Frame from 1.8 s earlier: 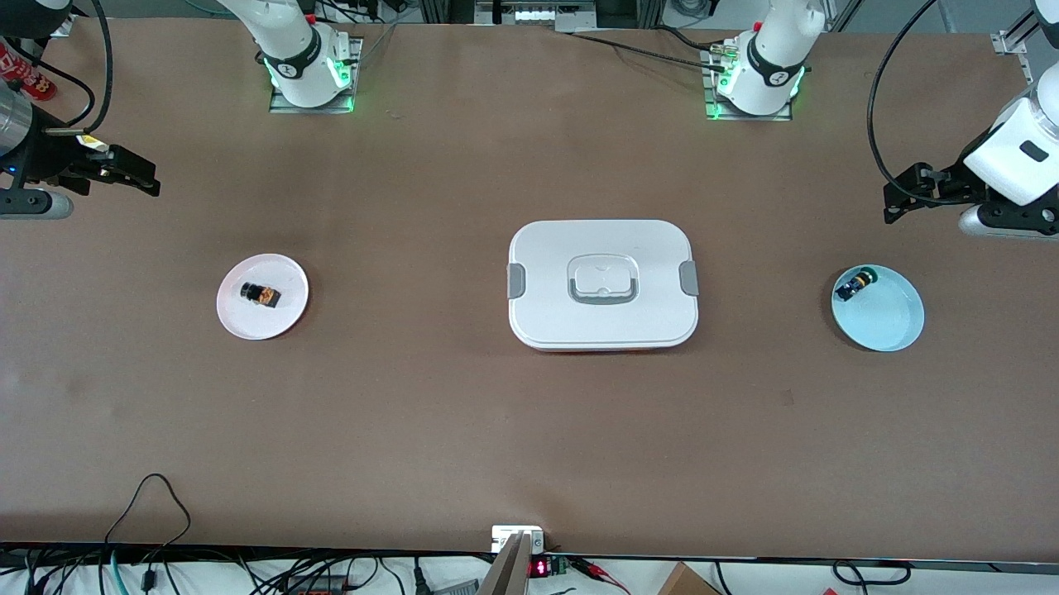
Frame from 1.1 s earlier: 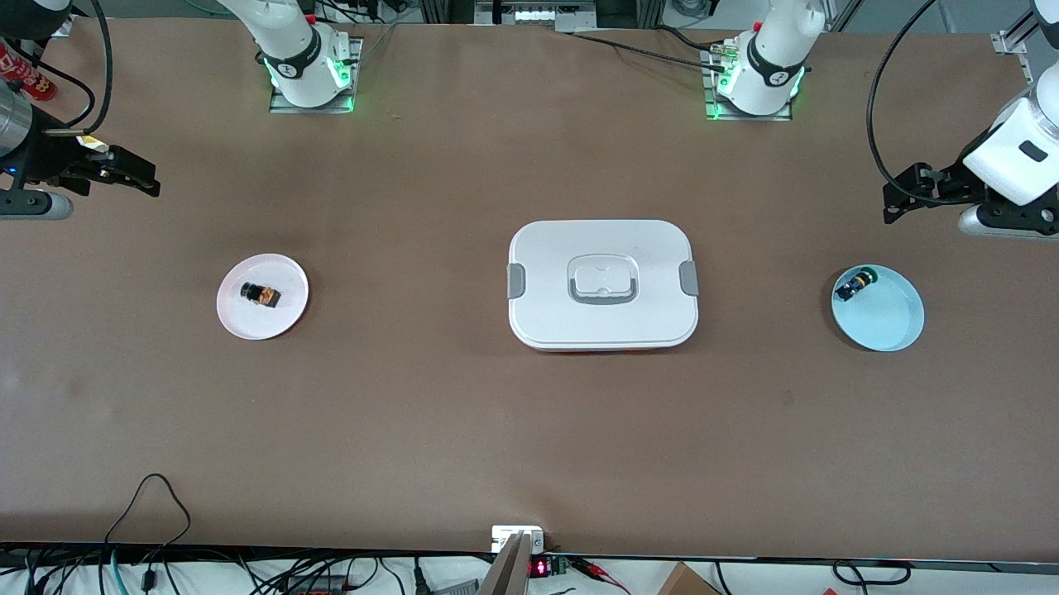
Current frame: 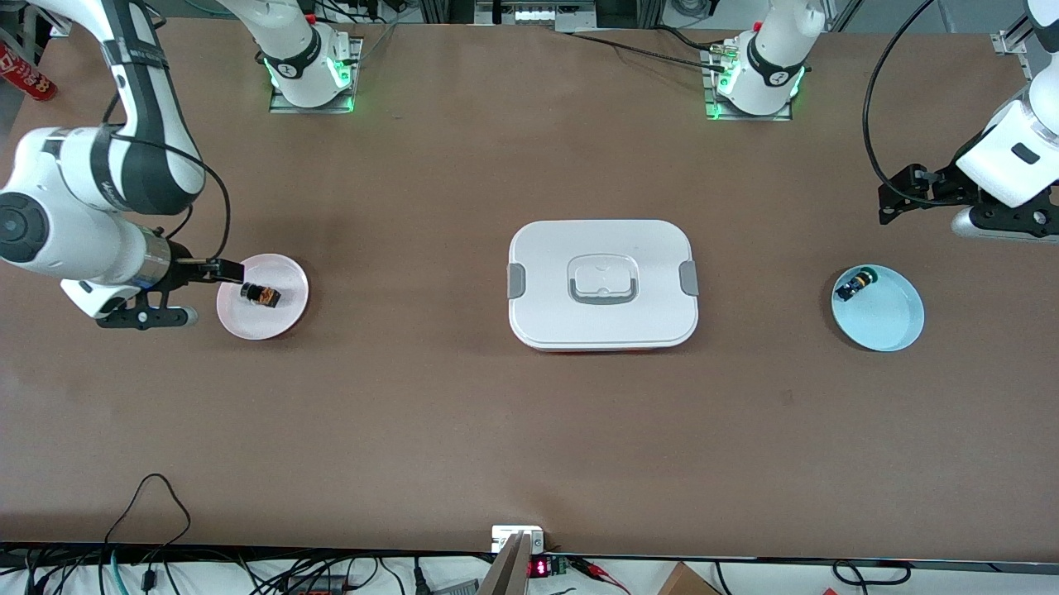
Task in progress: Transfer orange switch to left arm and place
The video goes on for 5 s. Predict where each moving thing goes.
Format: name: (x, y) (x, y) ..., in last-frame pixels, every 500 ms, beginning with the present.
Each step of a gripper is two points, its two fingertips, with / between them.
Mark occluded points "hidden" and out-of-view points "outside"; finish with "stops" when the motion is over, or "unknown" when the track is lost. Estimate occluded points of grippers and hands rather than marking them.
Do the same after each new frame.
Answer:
orange and black switch: (260, 294) (260, 294) (260, 294) (260, 294) (260, 294) (260, 294) (260, 294) (260, 294) (274, 293) (319, 288) (365, 283)
robot's right gripper: (187, 279)/(237, 278) (198, 281)/(246, 281) (214, 286)/(259, 287) (221, 289)/(265, 293) (234, 289)/(276, 293) (235, 288)/(276, 293) (237, 285)/(278, 290) (242, 285)/(277, 289) (248, 291)/(279, 291) (262, 302)/(295, 292) (314, 308)/(349, 287)

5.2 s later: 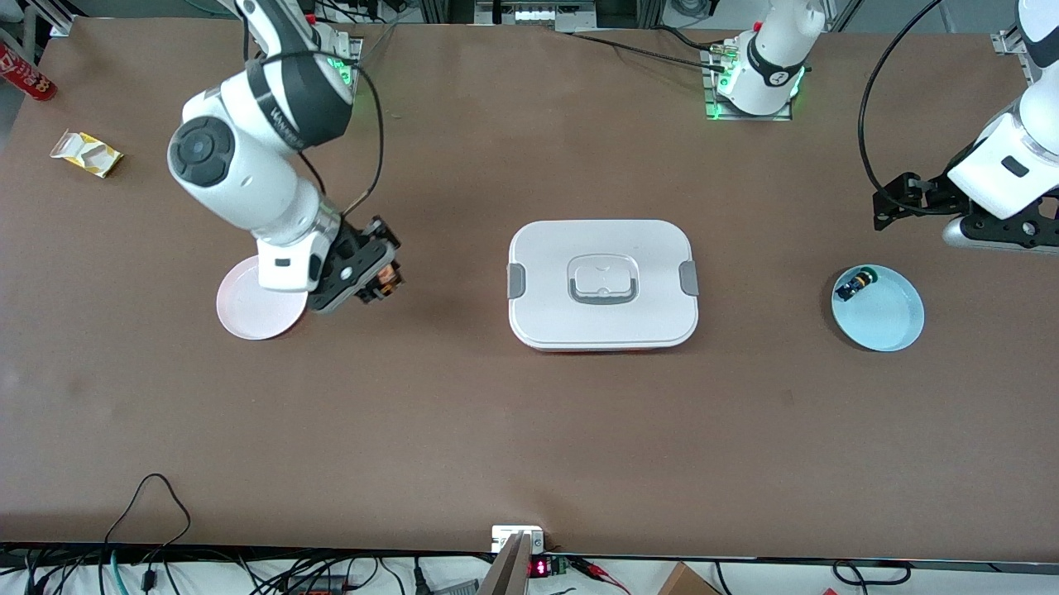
orange and black switch: (382, 281) (459, 228) (521, 189) (570, 160) (598, 144) (608, 139) (613, 136) stops
robot's left gripper: (878, 225)/(946, 230) (880, 225)/(949, 230) (875, 225)/(943, 232) (797, 212)/(848, 227) (738, 194)/(753, 212) (694, 149)/(688, 183) (638, 124)/(634, 163) (625, 110)/(624, 143) (620, 109)/(620, 133) stops
robot's right gripper: (358, 294)/(389, 268) (444, 252)/(456, 213) (513, 215)/(517, 172) (578, 189)/(578, 145) (601, 174)/(599, 130) (617, 166)/(616, 121) stops

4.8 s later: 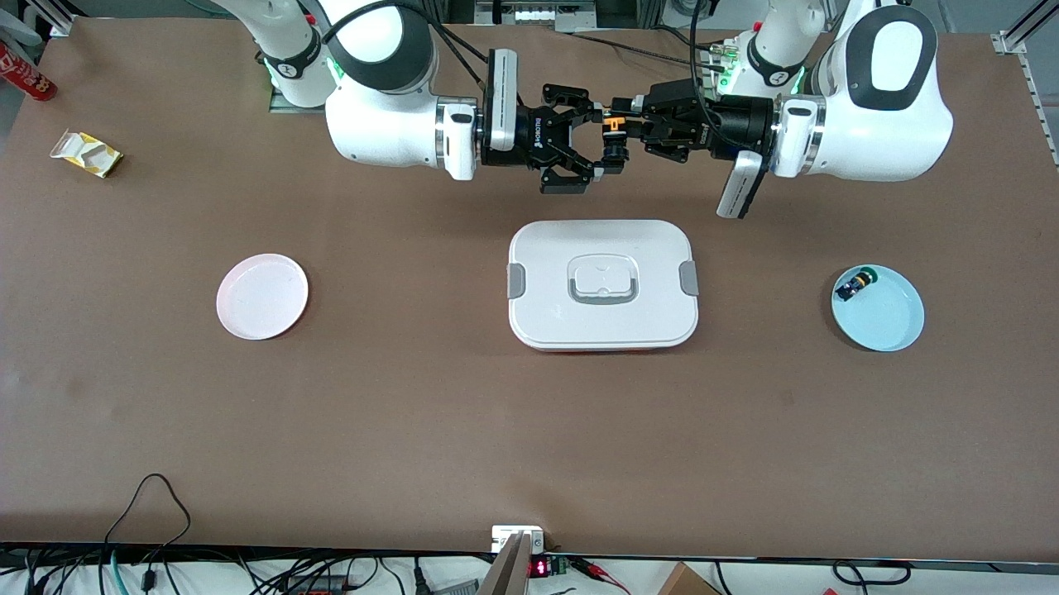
orange and black switch: (614, 136) (625, 144) (659, 172) (715, 220) hidden (877, 332) (881, 334) (885, 332) (883, 331) (884, 330) hidden
robot's left gripper: (613, 108)/(613, 126) (617, 111)/(617, 130) (650, 141)/(655, 160) (730, 214)/(741, 231) (804, 247)/(821, 264) (867, 292)/(879, 312) (899, 318)/(906, 337) (890, 312)/(894, 331) (891, 316)/(894, 335) (899, 317)/(903, 345) (905, 309)/(910, 354)
robot's right gripper: (623, 165)/(622, 120) (621, 171)/(621, 109) (611, 183)/(613, 122) (583, 211)/(590, 148) (523, 246)/(529, 183) (490, 261)/(499, 202) (439, 276)/(459, 236) (391, 258)/(429, 241) (308, 223)/(360, 214) (142, 220)/(211, 225) (105, 223)/(172, 229)

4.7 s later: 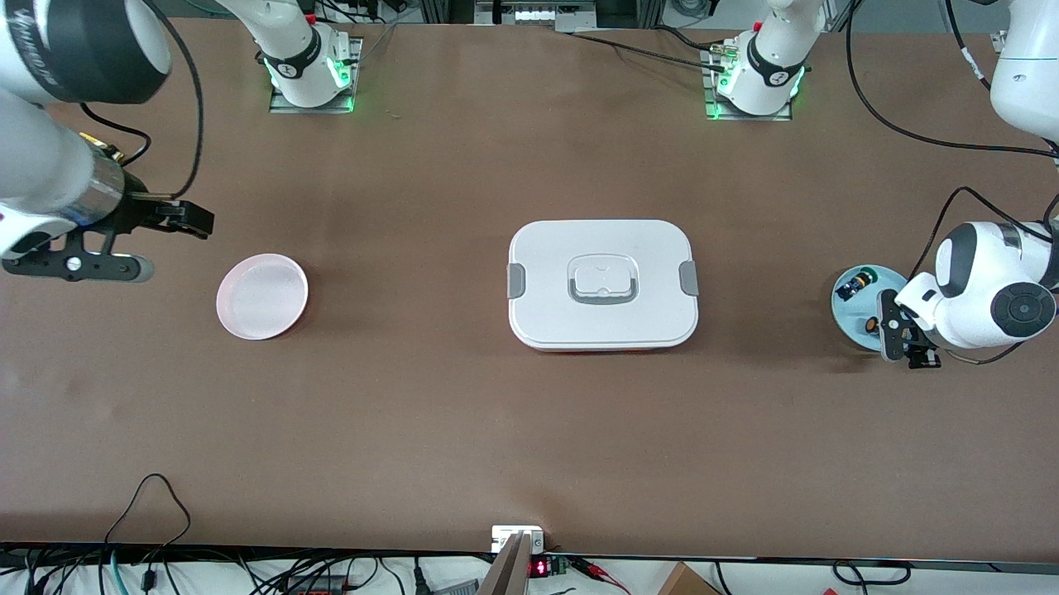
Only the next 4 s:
robot's left gripper: (899, 313)/(903, 351) (908, 305)/(915, 352) (880, 271)/(904, 318) (832, 250)/(875, 285) (873, 245)/(924, 280) (889, 231)/(954, 248) (874, 213)/(935, 218) (885, 206)/(952, 208) (871, 221)/(933, 214)
robot's right gripper: (133, 225)/(203, 231) (110, 219)/(176, 224) (104, 190)/(170, 191) stops

